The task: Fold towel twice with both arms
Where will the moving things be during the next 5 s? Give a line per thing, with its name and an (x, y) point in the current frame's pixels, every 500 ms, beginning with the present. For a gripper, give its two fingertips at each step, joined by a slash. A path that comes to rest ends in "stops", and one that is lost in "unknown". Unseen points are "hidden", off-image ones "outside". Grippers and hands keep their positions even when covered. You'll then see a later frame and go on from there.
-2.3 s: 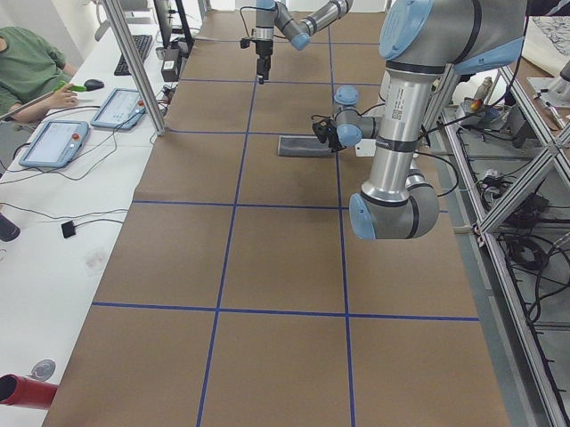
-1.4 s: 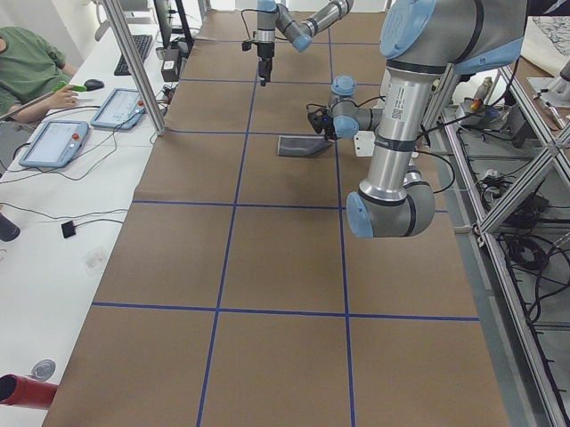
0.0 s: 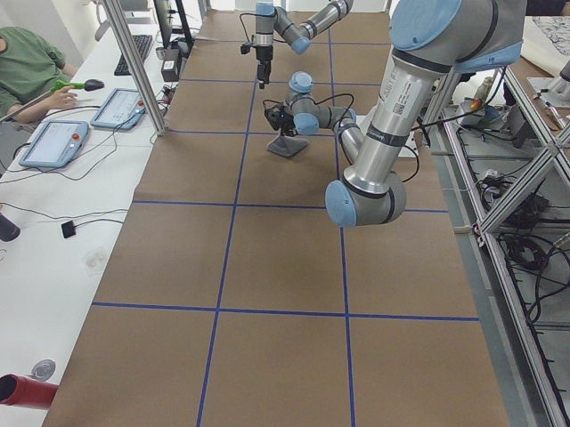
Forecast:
gray towel with pink inside: (288, 146) (284, 145) (278, 143) (276, 143) stops
robot's left gripper: (282, 135)/(282, 135) (278, 133)/(278, 133) (271, 129)/(270, 129) (265, 127)/(265, 126) (262, 129)/(252, 115) (247, 135)/(236, 119) (238, 161)/(229, 142) (234, 171)/(226, 151) stops
robot's right gripper: (262, 89)/(267, 84) (262, 89)/(267, 84) (262, 89)/(266, 84) (261, 90)/(266, 85) (260, 90)/(265, 85) (257, 91)/(261, 87) (257, 106)/(261, 102) (264, 131)/(268, 125) (264, 141)/(264, 140) (260, 140)/(260, 140) (258, 138)/(258, 138)

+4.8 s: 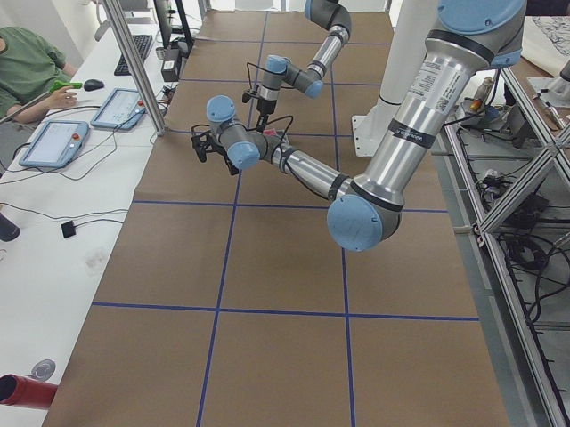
robot's left gripper: (233, 173)/(225, 153) (233, 173)/(225, 153) (233, 173)/(225, 153) (233, 171)/(225, 151) (224, 172)/(218, 151) (213, 188)/(210, 165) (195, 218)/(200, 194) (199, 244)/(213, 219) (222, 271)/(234, 244) (250, 300)/(258, 270) (265, 299)/(271, 268)
robot's right gripper: (258, 138)/(258, 138) (258, 137)/(258, 137) (254, 133)/(254, 133) (244, 120)/(247, 117) (240, 100)/(247, 94) (245, 90)/(250, 83) (244, 65)/(244, 55) (252, 35)/(249, 26) (266, 28)/(264, 20) (276, 21)/(275, 15) (278, 10)/(279, 4)

